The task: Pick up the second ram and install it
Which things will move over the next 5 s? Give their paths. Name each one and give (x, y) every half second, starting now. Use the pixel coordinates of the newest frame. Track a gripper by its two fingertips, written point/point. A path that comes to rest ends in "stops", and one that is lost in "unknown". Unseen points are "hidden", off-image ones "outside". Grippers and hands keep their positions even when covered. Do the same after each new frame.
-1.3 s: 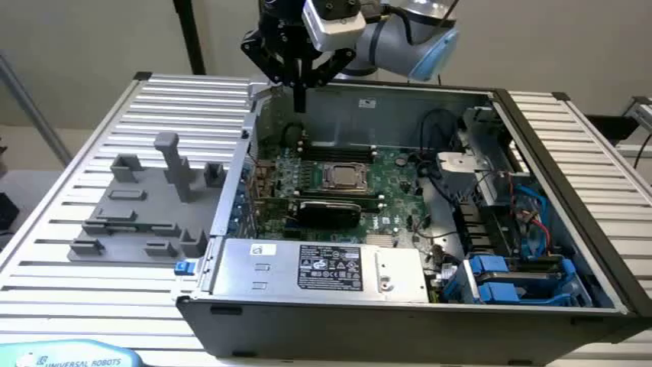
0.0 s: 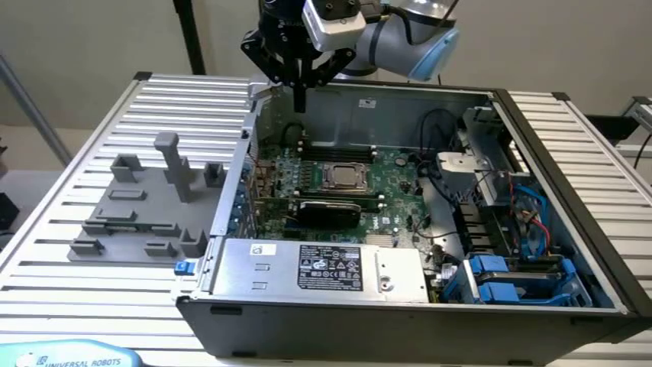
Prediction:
gripper: (302, 109)/(301, 109) (302, 109)/(301, 109) (289, 109)/(288, 109) (271, 110)/(271, 110) (253, 111)/(253, 111) (235, 112)/(235, 112) (217, 114)/(217, 114) (200, 117)/(199, 117) (183, 120)/(182, 120) (166, 124)/(166, 124) (150, 127)/(150, 127)

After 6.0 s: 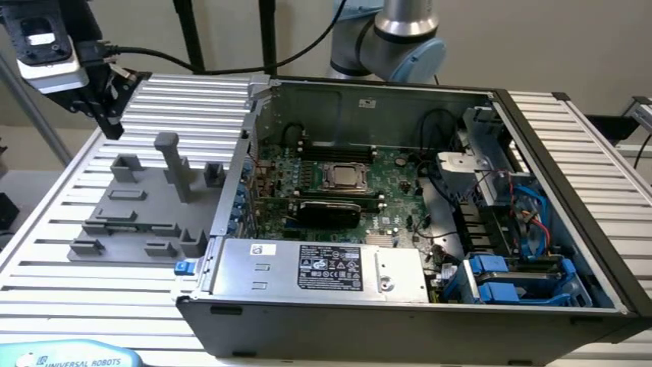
gripper: (119, 135)/(118, 135) (103, 139)/(103, 139) (95, 142)/(95, 142) stops

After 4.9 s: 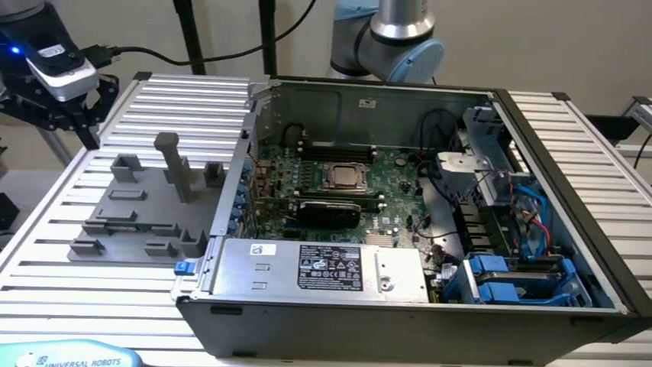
gripper: (96, 145)/(95, 146) (96, 147)/(95, 147) (96, 148)/(96, 148) (97, 149)/(96, 150) (97, 151)/(96, 151) (97, 153)/(97, 153) (98, 154)/(97, 154) (98, 156)/(98, 156) stops

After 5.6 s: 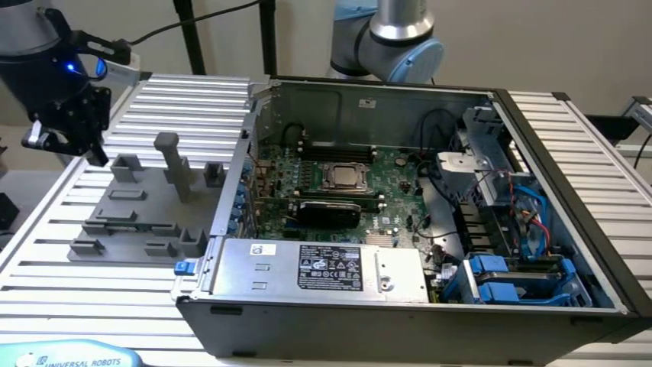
gripper: (101, 163)/(101, 163) (103, 164)/(102, 164) (104, 166)/(103, 166) (104, 171)/(104, 171) (107, 175)/(107, 176) (112, 181)/(112, 181) (116, 186)/(115, 188) (123, 186)/(114, 200) (126, 190)/(116, 207) (127, 195)/(118, 212) (129, 199)/(120, 216)

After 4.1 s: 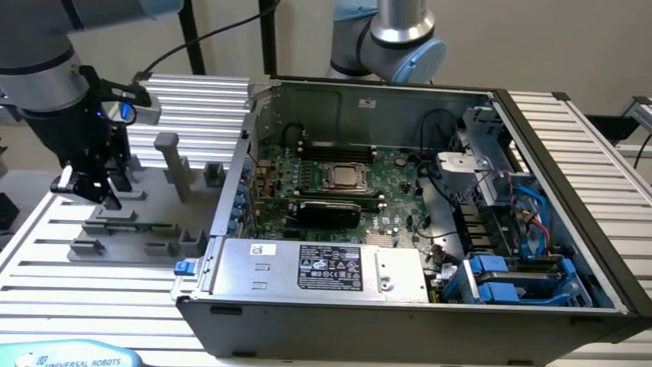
gripper: (126, 191)/(116, 208) (128, 196)/(118, 212) (130, 200)/(121, 216) (132, 203)/(123, 220) (134, 207)/(125, 224) (135, 211)/(127, 228) (137, 216)/(129, 233) (138, 218)/(130, 235) stops

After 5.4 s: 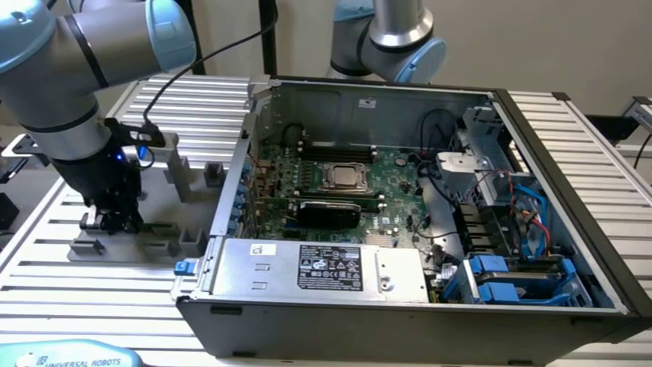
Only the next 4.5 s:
green RAM stick: (129, 227) (129, 227) (129, 226) (129, 225) (128, 225) (126, 220) (123, 212) (120, 203) (116, 193) (112, 183)
gripper: (138, 224)/(134, 231) (137, 226)/(136, 228) (137, 226)/(136, 228) (137, 226)/(136, 228) (136, 225)/(135, 227) (134, 221)/(133, 223) (129, 212)/(128, 214) (124, 203)/(122, 205) (119, 193)/(118, 195) (118, 182)/(116, 184)

